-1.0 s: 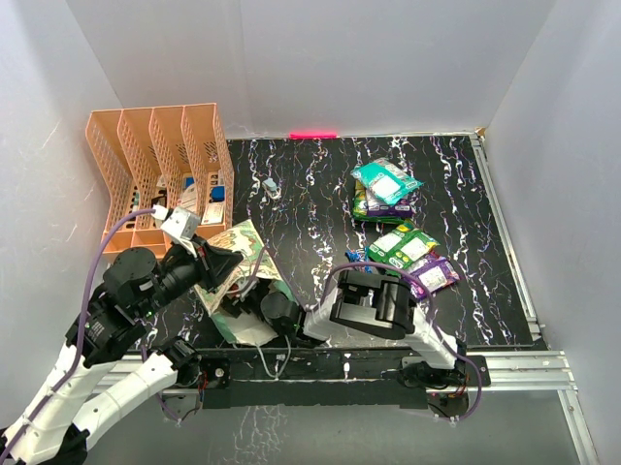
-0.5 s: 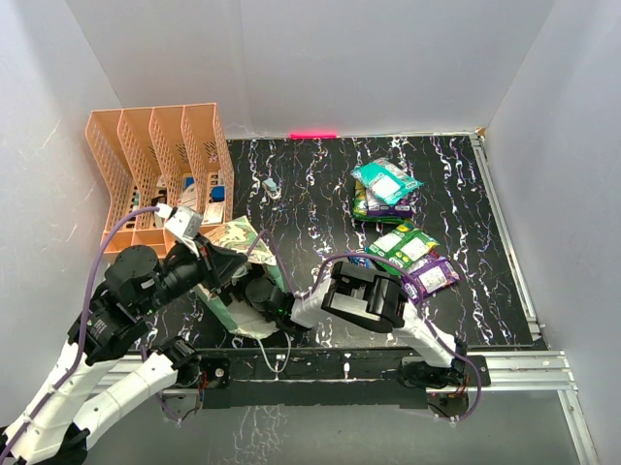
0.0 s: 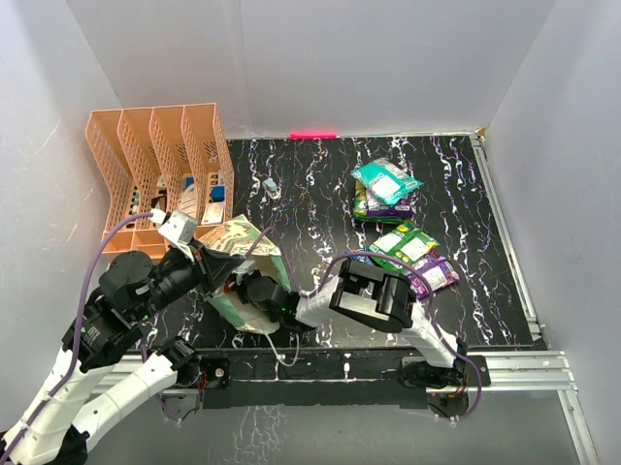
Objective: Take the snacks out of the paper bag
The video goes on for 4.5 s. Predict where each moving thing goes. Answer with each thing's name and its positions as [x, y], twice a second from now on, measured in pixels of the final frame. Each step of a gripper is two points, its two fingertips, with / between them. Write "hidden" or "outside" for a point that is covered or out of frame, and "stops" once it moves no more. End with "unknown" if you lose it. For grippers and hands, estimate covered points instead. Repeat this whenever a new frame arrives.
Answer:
green patterned paper bag: [244, 275] [251, 284] [248, 284] [248, 282] [251, 276] [297, 270] [296, 272] [262, 273] [250, 272] [255, 271]
red snack packet: [229, 285] [249, 299] [270, 301] [299, 288] [340, 196] hidden hidden [334, 229] stops
robot's left gripper: [240, 258]/[240, 258] [234, 254]/[235, 254] [235, 251]/[235, 251] [229, 239]/[229, 239] [247, 221]/[247, 221] [256, 202]/[256, 202] [231, 235]/[232, 235] [186, 231]/[211, 226] [154, 204]/[195, 202] [114, 180]/[159, 184]
robot's right gripper: [231, 275]/[234, 273] [249, 288]/[250, 286] [267, 298]/[268, 296] [295, 292]/[296, 288] [337, 196]/[340, 195] [336, 214]/[337, 213] [324, 228]/[330, 224] [334, 209]/[366, 200] [396, 189]/[434, 182] [468, 190]/[506, 179]

